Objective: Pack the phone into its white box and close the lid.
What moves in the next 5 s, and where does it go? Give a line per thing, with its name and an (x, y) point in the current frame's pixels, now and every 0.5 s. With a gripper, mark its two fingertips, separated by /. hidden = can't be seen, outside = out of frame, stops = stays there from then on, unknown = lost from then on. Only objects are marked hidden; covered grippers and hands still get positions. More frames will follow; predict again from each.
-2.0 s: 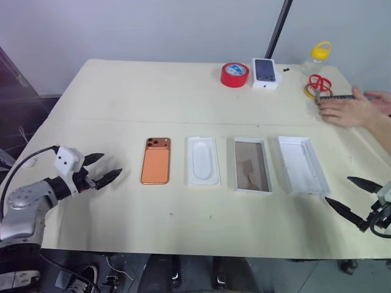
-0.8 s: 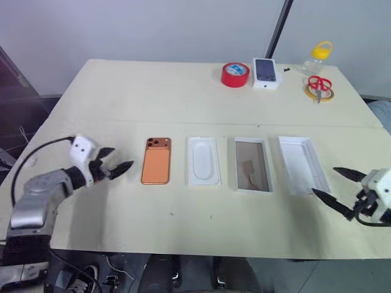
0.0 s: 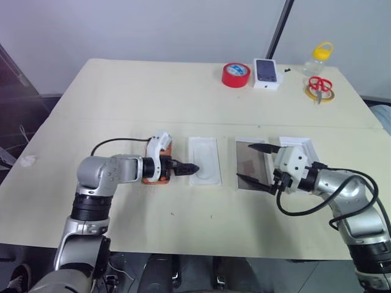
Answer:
white insert tray: (204, 161) (209, 162) (209, 154) (205, 142) (209, 133) (216, 140) (224, 154) (224, 164) stops
white box base with brown interior: (253, 165) (256, 166) (255, 167) (256, 165) (238, 159) (229, 167) stops
left gripper: (197, 169)/(199, 168) (197, 170)/(199, 169) (196, 161)/(197, 160) (192, 150)/(193, 149) (195, 143)/(196, 142) (202, 149)/(203, 148) (210, 161)/(212, 160) (208, 163)/(211, 161) (185, 153)/(187, 151) (175, 148)/(177, 146) (177, 147)/(179, 145)
right gripper: (247, 145)/(236, 173) (248, 145)/(236, 172) (244, 167)/(237, 196) (249, 183)/(248, 191) (233, 183)/(231, 187) (239, 178)/(236, 192) (270, 161)/(262, 185) (261, 155)/(254, 174) (224, 156)/(223, 157) (228, 165)/(228, 166) (218, 157)/(218, 159)

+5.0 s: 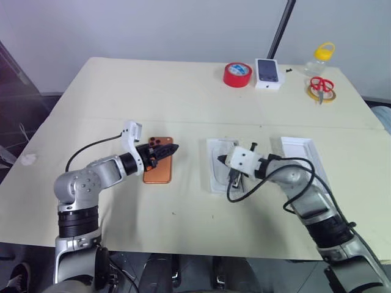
orange phone: (158, 160) (158, 160) (158, 160) (158, 160) (156, 161) (156, 161) (158, 161) (160, 161) (159, 161) (159, 161) (167, 160)
left gripper: (177, 147)/(179, 145) (178, 147)/(180, 145) (179, 147)/(182, 145) (180, 147)/(182, 145) (158, 141)/(162, 139) (146, 156)/(151, 151) (149, 160)/(156, 154) (155, 162)/(165, 156) (161, 163)/(170, 158) (164, 165)/(166, 163) (171, 163)/(174, 161)
right gripper: (218, 157)/(218, 159) (224, 159)/(224, 160) (222, 161)/(222, 162) (216, 167)/(216, 168) (203, 138)/(203, 139) (175, 155)/(175, 157) (172, 159)/(172, 161) (174, 159)/(174, 161) (172, 161)/(172, 162) (172, 161)/(172, 163) (181, 162)/(179, 174)

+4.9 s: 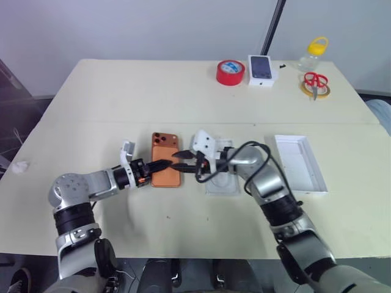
orange phone: (166, 160) (173, 158) (176, 153) (189, 142) (202, 144) (207, 151) (207, 153) (209, 153) (211, 155) (227, 157) (243, 159)
white insert tray: (221, 166) (221, 164) (224, 162) (215, 157) (207, 153) (207, 153) (207, 153) (208, 153) (211, 154) (227, 157) (243, 159)
white box base with brown interior: (221, 167) (221, 165) (224, 164) (215, 158) (207, 155) (207, 155) (207, 155) (208, 155) (211, 156) (227, 158) (243, 161)
white box lid with orange phone picture: (299, 165) (299, 164) (302, 165) (304, 166) (304, 166) (303, 165) (303, 166) (304, 166) (304, 166) (306, 167) (309, 169)
left gripper: (170, 164)/(173, 162) (177, 162)/(180, 160) (180, 157)/(183, 155) (194, 146)/(197, 144) (207, 148)/(209, 146) (210, 152)/(217, 148) (207, 152)/(216, 148) (203, 151)/(210, 148) (202, 151)/(207, 149) (214, 155)/(216, 154) (225, 159)/(225, 160)
right gripper: (172, 155)/(169, 165) (219, 188)/(219, 209) (219, 187)/(219, 196) (210, 177)/(209, 192) (225, 162)/(222, 183) (234, 157)/(229, 177) (227, 155)/(222, 175) (225, 151)/(219, 171) (230, 152)/(225, 170) (244, 154)/(242, 164) (258, 156)/(258, 158)

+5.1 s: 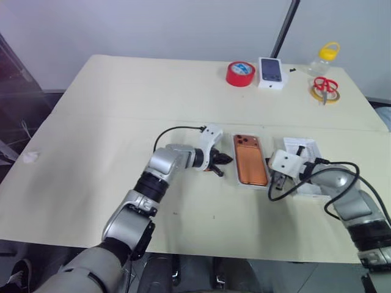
white box lid with orange phone picture: (307, 168) (307, 168) (308, 168) (308, 167) (307, 167) (303, 162) (285, 142) (268, 122) (236, 109) (213, 159) (225, 150)
left gripper: (233, 159)/(233, 160) (231, 159)/(231, 160) (216, 149)/(219, 154) (195, 138)/(206, 158) (187, 145)/(193, 171) (183, 152)/(187, 179) (186, 154)/(189, 172) (189, 156)/(191, 164) (194, 154)/(195, 155) (203, 146)/(205, 148) (218, 156)/(219, 158)
right gripper: (266, 159)/(266, 161) (268, 162)/(268, 164) (276, 157)/(272, 162) (294, 139)/(276, 158) (284, 161)/(275, 169) (275, 171)/(271, 172) (264, 151)/(261, 151) (254, 132)/(252, 131) (229, 121)/(227, 119) (210, 170)/(208, 167) (222, 154)/(221, 152)

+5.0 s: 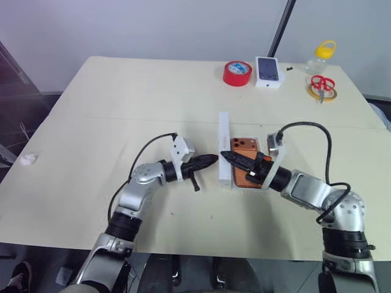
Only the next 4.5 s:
white box lid with orange phone picture: (225, 150) (239, 156) (251, 163) (253, 164) (259, 164) (259, 164) (259, 164) (259, 165) (259, 165) (256, 165)
left gripper: (218, 156)/(219, 158) (233, 155)/(234, 157) (247, 156)/(249, 157) (223, 154)/(224, 156) (239, 162)/(239, 163) (239, 158)/(239, 159) (239, 155)/(239, 156) (240, 150)/(240, 151) (246, 142)/(248, 145) (246, 152)/(250, 157)
right gripper: (222, 154)/(221, 152) (251, 153)/(249, 151) (282, 153)/(280, 150) (282, 157)/(282, 158) (277, 154)/(277, 155) (277, 159)/(277, 161) (281, 157)/(281, 159) (287, 155)/(287, 156) (280, 154)/(279, 156) (258, 164)/(255, 168)

